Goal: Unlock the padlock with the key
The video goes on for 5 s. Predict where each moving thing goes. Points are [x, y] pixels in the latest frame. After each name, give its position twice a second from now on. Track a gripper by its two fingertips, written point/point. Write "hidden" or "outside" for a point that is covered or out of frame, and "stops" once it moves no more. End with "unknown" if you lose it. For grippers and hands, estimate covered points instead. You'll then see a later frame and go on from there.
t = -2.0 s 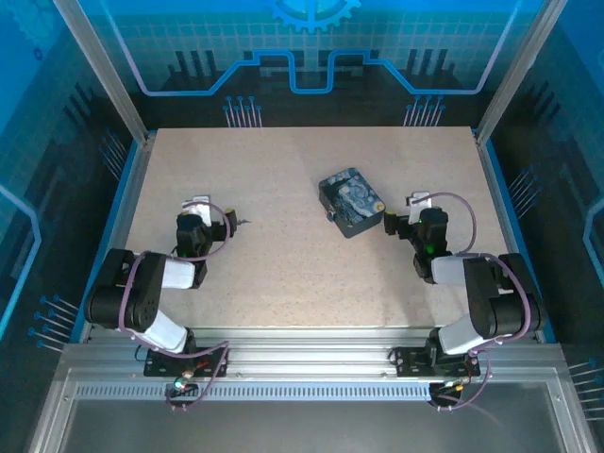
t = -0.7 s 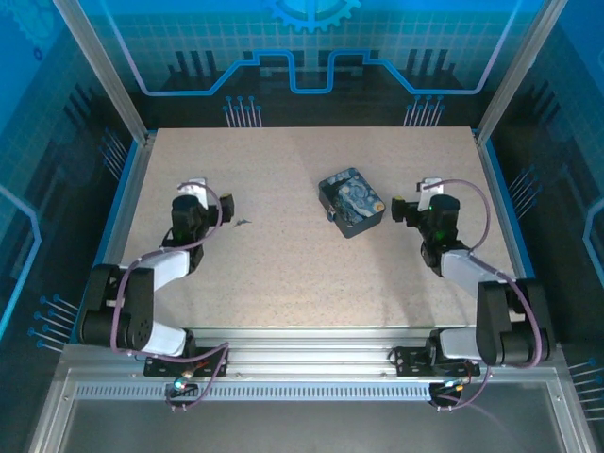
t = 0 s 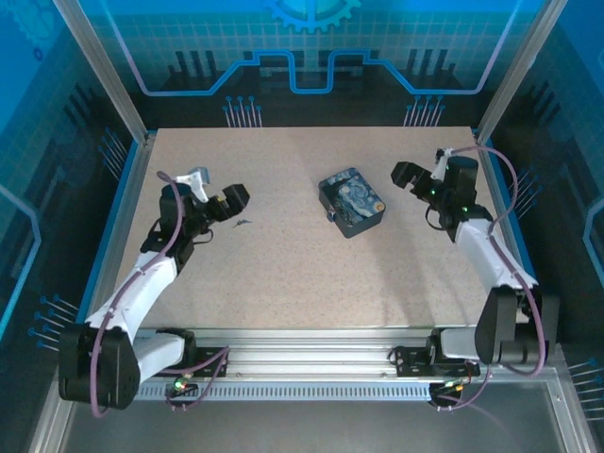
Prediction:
blue Starry Night tin box: [352, 202] [352, 202] [345, 208] [328, 221] [328, 221] [328, 221] [328, 223] [323, 221] [315, 219] stops
small blue padlock: [330, 216] [330, 216] [327, 224] [319, 243] [319, 243] [318, 243] [320, 245] [319, 245] [314, 243] stops
robot's left gripper: [222, 199]/[245, 189] [268, 235]/[290, 233] [271, 245]/[293, 243] [268, 244]/[292, 241] [268, 230]/[293, 225] [288, 208]/[311, 202] [297, 223]/[317, 216] [292, 229]/[311, 222] [283, 230]/[302, 223] [281, 232]/[301, 225] [256, 225]/[281, 213]
robot's right gripper: [397, 169]/[422, 182] [361, 158]/[385, 170] [332, 168]/[355, 177] [300, 189]/[324, 191] [327, 178]/[356, 180] [353, 223]/[382, 230] [351, 223]/[370, 231] [338, 212]/[354, 219] [327, 208]/[345, 215] [324, 209]/[344, 216] [332, 205]/[359, 212]

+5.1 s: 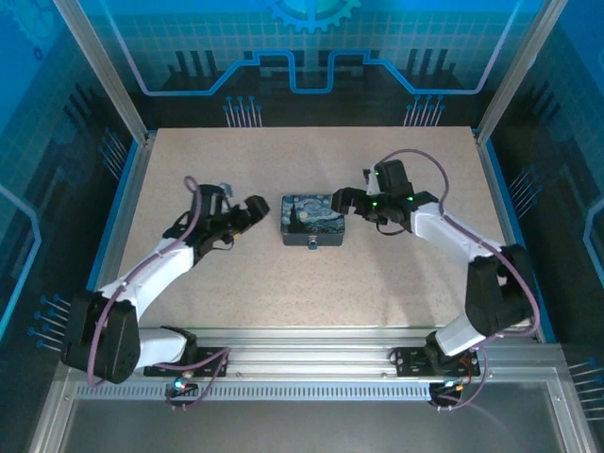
small metal keys on a ring: hidden [243, 223] [243, 223] [243, 223] [243, 223] [243, 223] [243, 223] [243, 217] [253, 206] [277, 197] [300, 188]
robot's left gripper: [243, 225]/[266, 208] [229, 222]/[243, 206] [241, 218]/[253, 208] [236, 227]/[248, 216] [238, 226]/[250, 214] [236, 229]/[246, 217] [235, 229]/[240, 223] [238, 224]/[239, 224] [252, 199]/[252, 199] [288, 189]/[288, 189] [302, 182]/[302, 182]
robot's right gripper: [335, 204]/[362, 211] [335, 211]/[358, 214] [327, 225]/[352, 222] [328, 226]/[354, 223] [331, 227]/[357, 224] [334, 230]/[359, 227] [334, 228]/[359, 226] [338, 233]/[362, 231] [337, 231]/[360, 229] [331, 216]/[346, 213] [327, 205]/[339, 203]

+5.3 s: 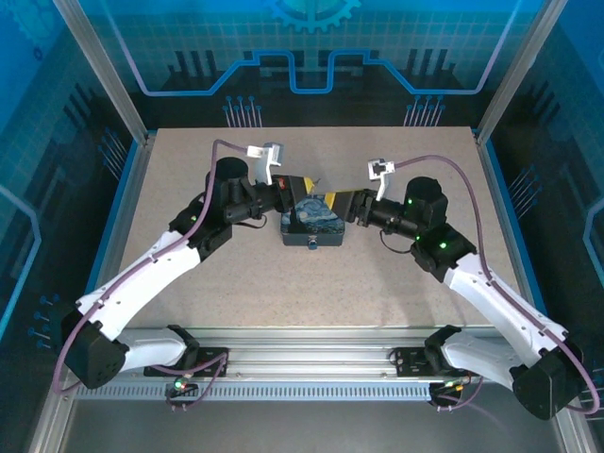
small metal keys on a ring: [314, 183] [315, 186] [315, 190] [315, 193] [316, 195] [318, 197] [322, 201] [323, 201] [323, 200] [321, 193] [319, 186]
robot's left gripper: [310, 182]/[311, 182] [313, 186]/[313, 186] [312, 188]/[312, 188] [312, 188]/[312, 188] [311, 189]/[312, 189] [315, 190]/[315, 191] [320, 196]/[320, 197] [320, 198]/[320, 198] [310, 194]/[322, 195] [297, 193]/[307, 191] [310, 190]/[312, 187]
robot's right gripper: [328, 196]/[336, 194] [327, 184]/[331, 184] [324, 182]/[329, 184] [321, 183]/[324, 185] [320, 184]/[323, 186] [326, 204]/[334, 198] [318, 211]/[324, 203] [319, 208]/[320, 207] [319, 207]/[319, 207] [327, 198]/[327, 198] [327, 184]/[327, 184]

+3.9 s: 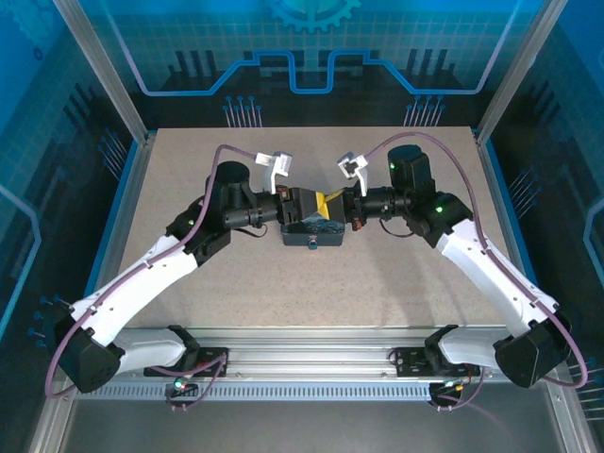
small metal keys on a ring: [324, 201] [322, 194] [320, 188] [318, 182] [318, 185] [317, 190] [318, 205] [322, 223] [327, 226] stops
robot's left gripper: [315, 196]/[323, 198] [296, 191]/[307, 190] [309, 191]/[312, 188] [312, 188]/[312, 187] [313, 188]/[313, 188] [313, 190]/[313, 190] [310, 202]/[310, 202] [318, 225]/[318, 225] [321, 220]/[321, 220] stops
robot's right gripper: [319, 207]/[320, 207] [324, 202]/[325, 201] [328, 186]/[328, 186] [321, 184]/[321, 184] [321, 185]/[321, 184] [321, 187]/[322, 186] [344, 205]/[352, 203] [332, 221]/[338, 218] [328, 222]/[330, 218] stops

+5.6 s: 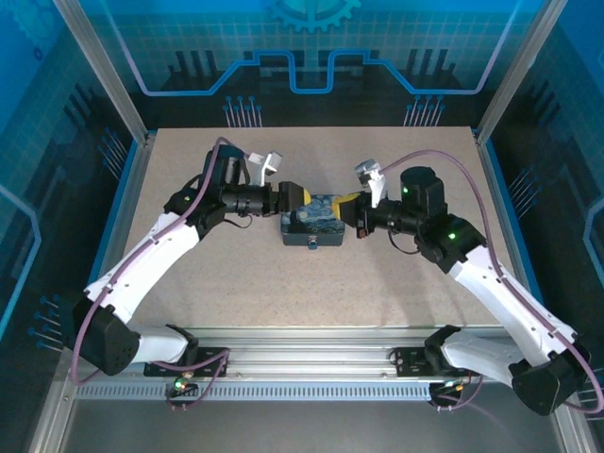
small metal keys on a ring: [333, 209] hidden hidden [320, 183] [316, 185] [311, 186] [307, 188] [303, 193] [306, 200] stops
robot's left gripper: [295, 203]/[309, 199] [285, 200]/[299, 188] [292, 180]/[302, 163] [315, 181]/[321, 170] [318, 177]/[320, 172] [319, 175]/[319, 174] [310, 172]/[310, 171] [299, 183]/[299, 183] [305, 191]/[305, 191] [313, 188]/[313, 188] [311, 186]/[311, 186]
robot's right gripper: [335, 205]/[335, 204] [332, 182]/[333, 182] [322, 177]/[322, 176] [317, 187]/[318, 186] [318, 185]/[319, 184] [317, 184]/[318, 183] [321, 199]/[334, 184] [328, 213]/[356, 195] [320, 209]/[328, 210] [318, 199]/[319, 201] [316, 199]/[316, 201]

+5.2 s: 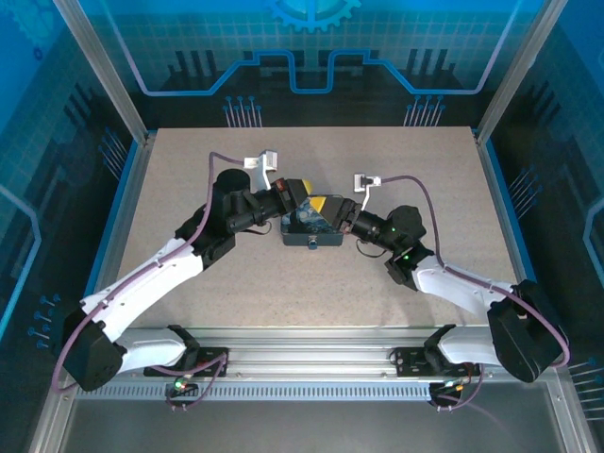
small metal keys on a ring: [310, 198] [310, 200] [328, 202] [349, 210] [360, 215] [348, 172] [336, 173] [328, 183] [327, 183] stops
robot's left gripper: [310, 186]/[311, 186] [310, 185]/[310, 185] [291, 197]/[311, 190] [285, 233]/[308, 227] [294, 258]/[319, 255] [302, 251]/[327, 254] [308, 245]/[334, 252] [318, 242]/[337, 249] [315, 238]/[332, 243] [313, 239]/[327, 242] [313, 242]/[322, 243]
robot's right gripper: [313, 201]/[313, 202] [312, 203]/[312, 203] [327, 205]/[327, 205] [359, 217]/[359, 217] [364, 220]/[365, 220] [351, 175]/[352, 175] [340, 175]/[340, 175] [332, 187]/[332, 187] stops

